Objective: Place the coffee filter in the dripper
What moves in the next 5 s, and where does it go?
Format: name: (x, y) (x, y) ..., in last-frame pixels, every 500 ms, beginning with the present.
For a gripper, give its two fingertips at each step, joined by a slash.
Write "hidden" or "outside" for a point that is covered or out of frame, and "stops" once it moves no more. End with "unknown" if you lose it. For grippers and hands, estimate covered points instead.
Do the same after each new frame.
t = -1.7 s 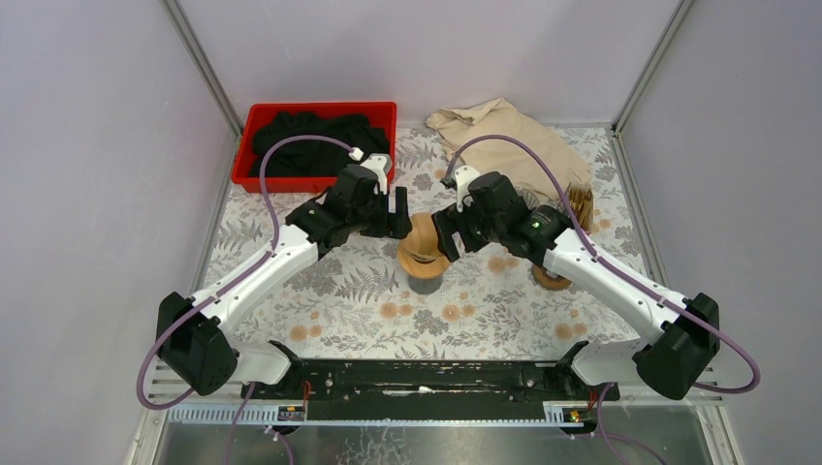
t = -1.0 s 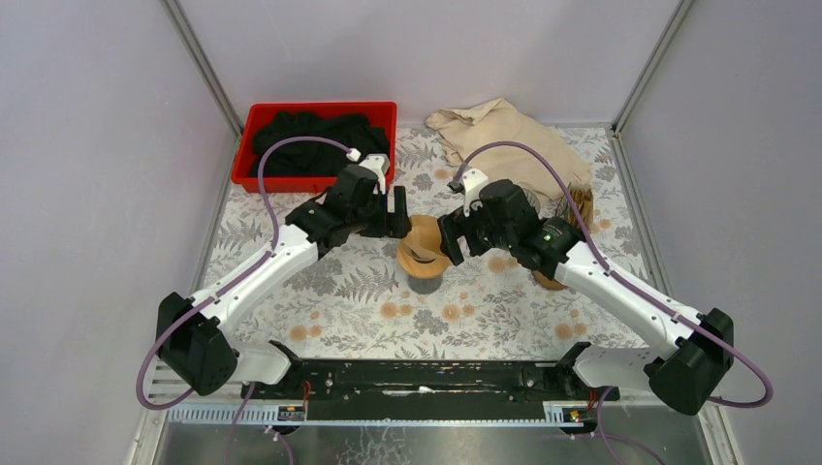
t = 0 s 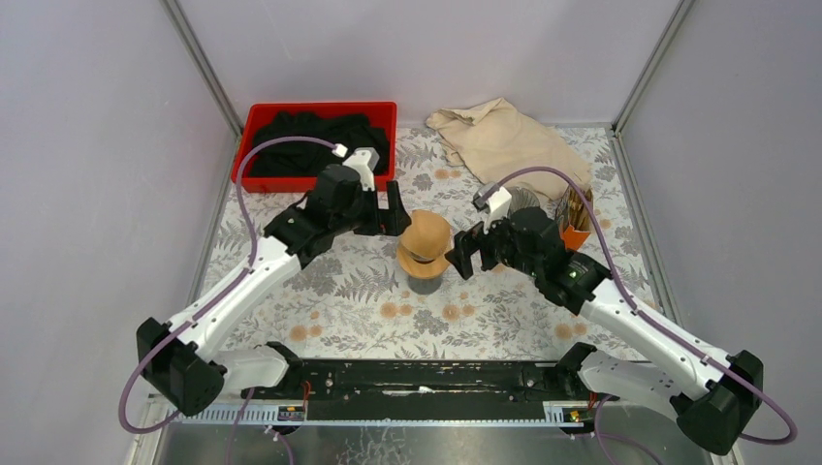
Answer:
dripper with brown paper filter on grey server: (424, 252) (424, 252) (423, 249) (423, 244) (419, 217) stops
small clear glass carafe: hidden hidden (347, 199) (347, 199) (347, 199) (347, 199) (347, 199) (346, 199) (347, 208) (359, 240) (382, 265)
robot's left gripper: (375, 217)/(409, 219) (369, 224)/(401, 223) (345, 224)/(377, 219) (325, 224)/(357, 216) (316, 225)/(347, 215) (312, 227)/(341, 212) (314, 198)/(342, 184) (323, 195)/(337, 190) (330, 204)/(330, 204) (344, 234)/(344, 234) (374, 265)/(375, 265)
robot's right gripper: (446, 254)/(475, 232) (448, 284)/(471, 260) (433, 287)/(453, 263) (425, 273)/(443, 256) (416, 244)/(434, 231) (425, 250)/(448, 235) (445, 242)/(473, 226) (473, 238)/(507, 225) (489, 234)/(526, 225) (497, 228)/(536, 222) (499, 230)/(538, 225)

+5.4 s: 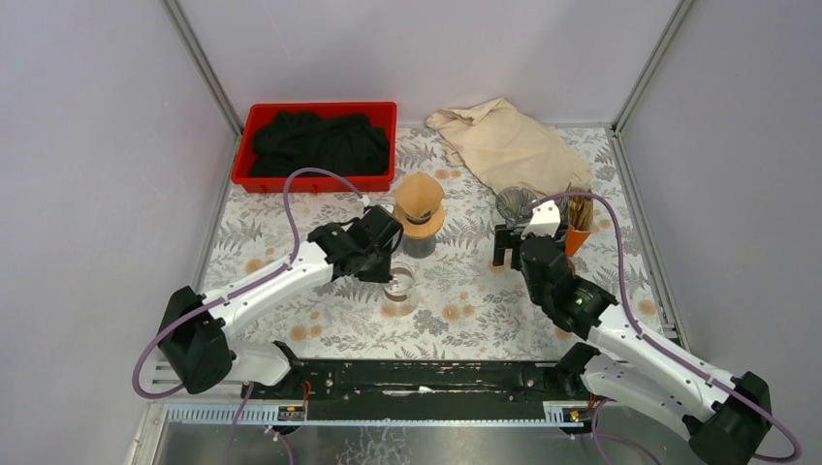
dark wooden ring holder: hidden hidden (554, 271) (554, 271) (551, 270) (548, 269) (549, 271) (544, 272) (519, 261) hidden hidden
robot's left gripper: (383, 277)/(388, 278) (374, 269)/(393, 270) (332, 246)/(360, 243) (297, 232)/(333, 229) (294, 231)/(330, 228) (293, 231)/(329, 228) (293, 232)/(328, 228) (292, 232)/(327, 228) (291, 231)/(326, 227) (286, 231)/(322, 225) (279, 231)/(317, 224)
robot's right gripper: (501, 236)/(539, 234) (508, 241)/(545, 243) (520, 250)/(554, 258) (524, 256)/(553, 266) (524, 261)/(545, 268) (523, 261)/(545, 269) (524, 265)/(544, 272) (525, 267)/(538, 271) (499, 257)/(512, 258) (456, 261)/(468, 256) (406, 281)/(416, 271)

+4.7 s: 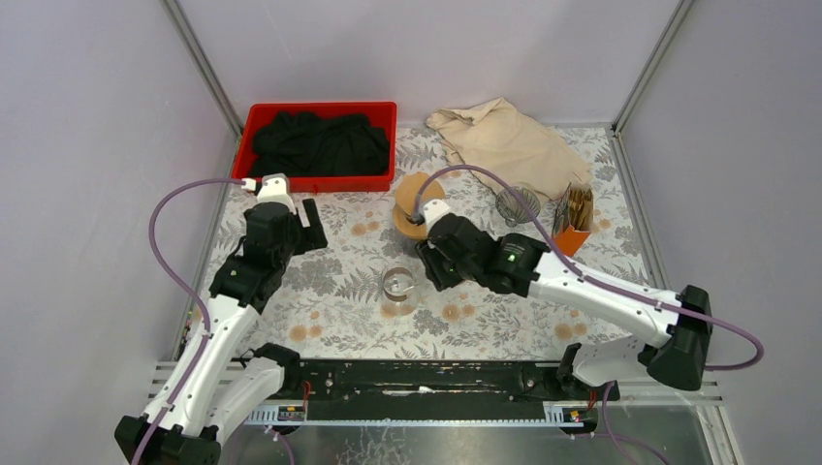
robot's right gripper: (429, 273)/(440, 265) (389, 280)/(398, 269) (387, 289)/(395, 278) (387, 288)/(395, 277) (400, 287)/(408, 276) (401, 285)/(409, 274) (397, 285)/(407, 271) (394, 282)/(410, 261) (442, 236)/(467, 218) (492, 208)/(520, 200) (493, 210)/(511, 206)

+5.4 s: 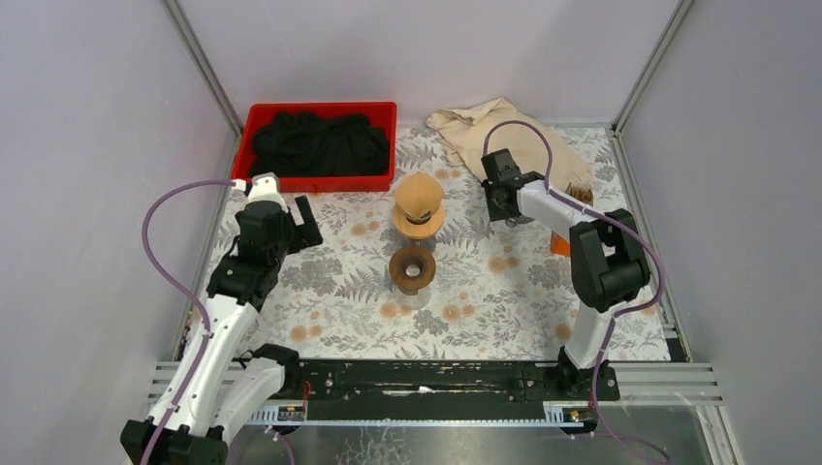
ribbed smoky glass dripper cone: (518, 204) (520, 206) hidden hidden hidden (428, 247) (412, 246) (409, 250) hidden hidden (410, 257)
robot's left gripper: (277, 232)/(314, 223) (277, 232)/(314, 223) (277, 232)/(314, 223) (277, 232)/(315, 223) (278, 232)/(315, 223) (278, 232)/(315, 223) (278, 232)/(315, 223) (277, 232)/(315, 223) (282, 232)/(319, 224) (307, 225)/(341, 219) (341, 237)/(366, 230)
robot's right gripper: (498, 216)/(506, 215) (507, 212)/(508, 212) (498, 212)/(499, 212) (481, 228)/(482, 227) (450, 254)/(451, 253) (419, 268)/(420, 267) (414, 267)/(414, 266) (408, 270)/(408, 269) (404, 279)/(407, 265) (406, 274)/(417, 247) (429, 243)/(448, 226)

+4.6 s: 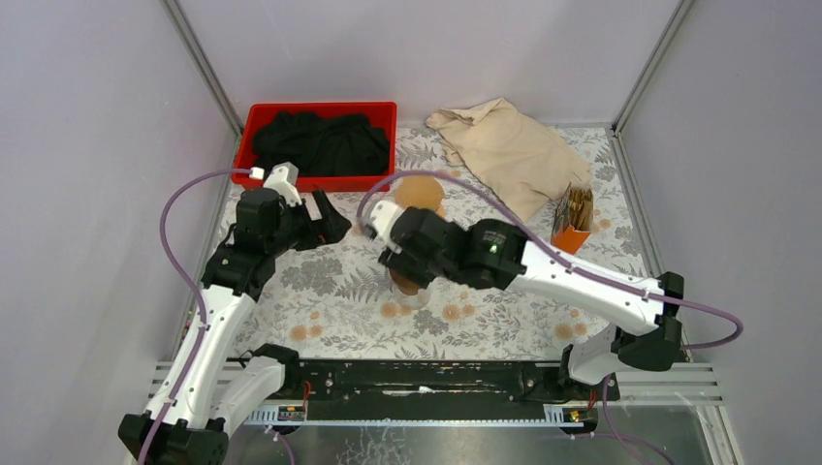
small clear glass carafe: (412, 288) (412, 288) (412, 288) (412, 288) (410, 286) (408, 285) (408, 285) (418, 292) (421, 294) (427, 290) (429, 289)
dark wooden ring holder: (411, 271) (411, 271) (411, 271) (411, 271) (409, 270) (407, 270) (407, 270) (417, 277) (420, 278) (427, 273) (429, 272)
ribbed smoky glass dripper cone: hidden (410, 256) (412, 255) (411, 255) (408, 254) (407, 253) (407, 253) (418, 262) (422, 264) (428, 259) (429, 258)
robot's left gripper: (318, 228)/(350, 222) (352, 241)/(375, 235) (383, 253)/(400, 251) (389, 256)/(396, 255) (391, 257)/(396, 257) (391, 257)/(394, 257) (392, 257)/(396, 257) (402, 267)/(407, 266) (392, 264)/(407, 263) (373, 249)/(394, 247) (350, 236)/(375, 232)
robot's right gripper: (410, 264)/(424, 239) (432, 241)/(450, 229) (433, 242)/(446, 236) (432, 245)/(436, 243) (428, 243)/(430, 242) (426, 241)/(428, 241) (428, 243)/(430, 242) (439, 249)/(441, 249) (442, 253)/(451, 249) (453, 238)/(469, 231) (483, 216)/(504, 212)

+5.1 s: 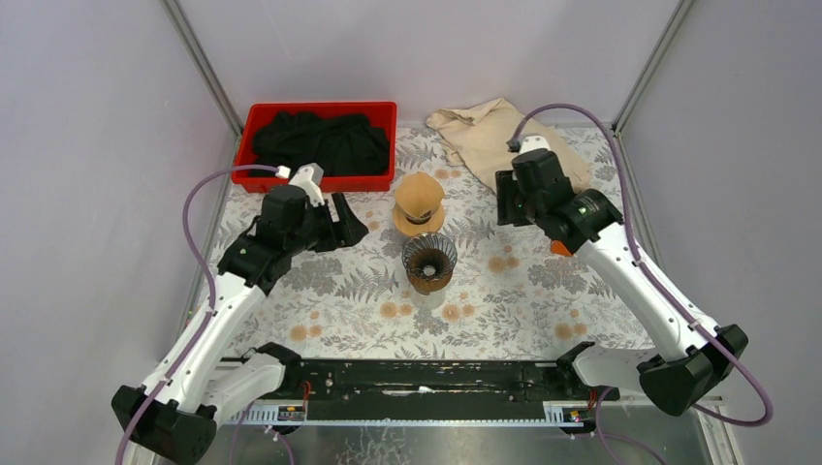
robot's left gripper: (340, 233)/(367, 228) (315, 226)/(346, 223) (310, 231)/(342, 229) stops
robot's right gripper: (500, 209)/(522, 207) (557, 202)/(577, 208) (570, 208)/(586, 216) (573, 215)/(585, 221) (576, 213)/(585, 218) (579, 210)/(588, 215) (577, 215)/(584, 219) stops

